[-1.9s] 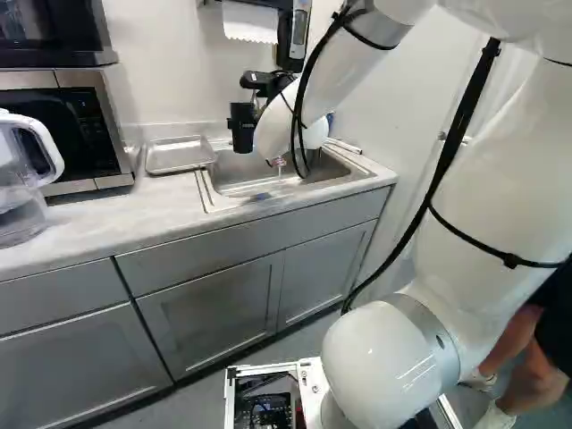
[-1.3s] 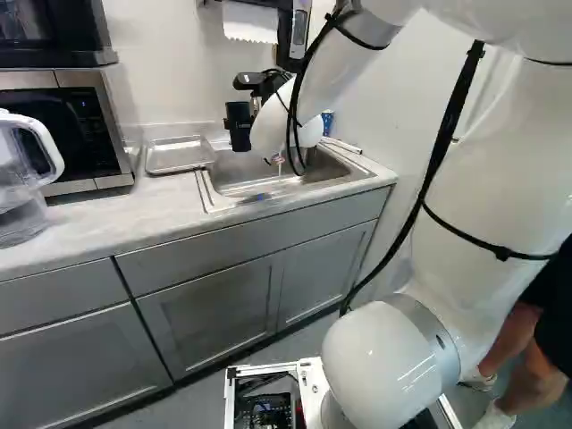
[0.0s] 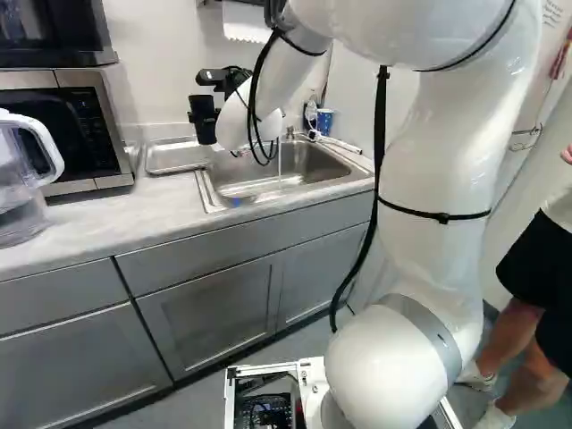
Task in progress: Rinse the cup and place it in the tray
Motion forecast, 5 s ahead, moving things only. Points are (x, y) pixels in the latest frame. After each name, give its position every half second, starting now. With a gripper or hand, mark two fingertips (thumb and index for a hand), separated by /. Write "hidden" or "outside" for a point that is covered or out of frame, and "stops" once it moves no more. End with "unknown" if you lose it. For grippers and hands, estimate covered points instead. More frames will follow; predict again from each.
dark plastic cup: (203, 120) (190, 121) (180, 127) (180, 134) stops
black two-finger gripper: (189, 116)/(212, 113) (175, 119)/(198, 115) (165, 126)/(189, 121) (165, 132)/(189, 127) (164, 135)/(190, 130) (157, 135)/(196, 128) (155, 128)/(196, 121) (155, 120)/(196, 114) (155, 113)/(196, 108) (155, 106)/(196, 101) (164, 100)/(205, 96)
person's hand: (568, 147)/(561, 155) (570, 155)/(566, 158) outside outside outside (570, 164)/(567, 167) outside outside outside outside outside

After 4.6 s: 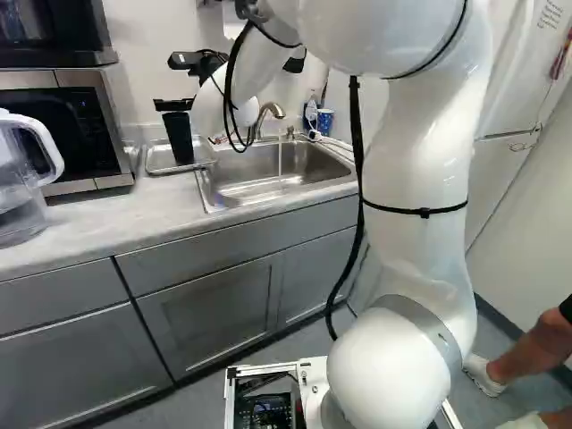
black two-finger gripper: (155, 105)/(196, 100) (166, 99)/(207, 95) (178, 94)/(218, 90) (191, 88)/(230, 85) (206, 81)/(244, 79) (219, 75)/(255, 74) (224, 73)/(260, 72) (222, 74)/(257, 73) (218, 74)/(254, 73) stops

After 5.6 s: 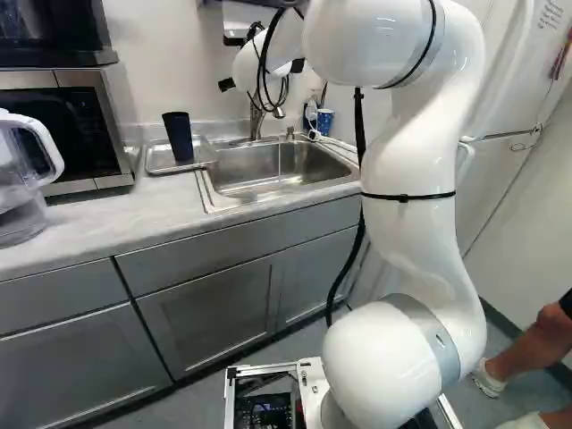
black two-finger gripper: (220, 87)/(256, 85) (219, 87)/(256, 86) (218, 89)/(256, 87) (219, 88)/(257, 87) (225, 88)/(263, 88) (235, 90)/(273, 90) (247, 95)/(286, 96) (259, 107)/(299, 108) (267, 124)/(309, 125) (271, 132)/(312, 134) (272, 133)/(313, 135)

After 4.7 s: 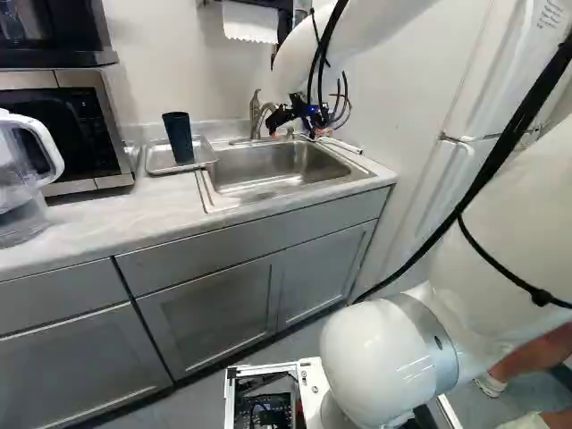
dark plastic cup: (179, 137) (179, 137) (179, 136) (179, 134) (181, 132) (189, 127) (198, 123) (215, 120) (228, 117) (231, 115) (233, 114)

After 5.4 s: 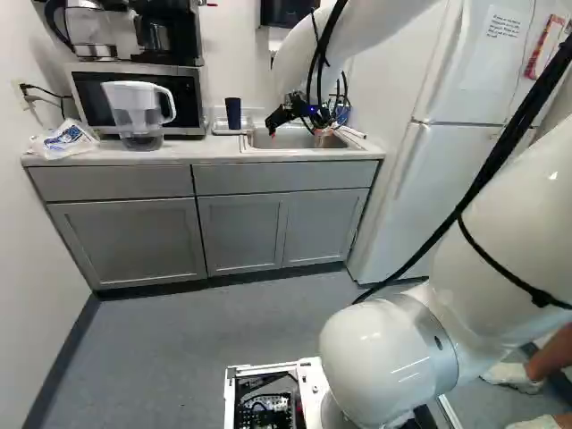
black two-finger gripper: (272, 135)/(315, 133) (272, 135)/(315, 133) (272, 136)/(315, 134) (271, 140)/(316, 140) (271, 147)/(318, 149) (271, 156)/(320, 158) (274, 171)/(324, 171) (279, 184)/(330, 182) (284, 193)/(336, 192) (288, 199)/(340, 197) (289, 201)/(341, 198)

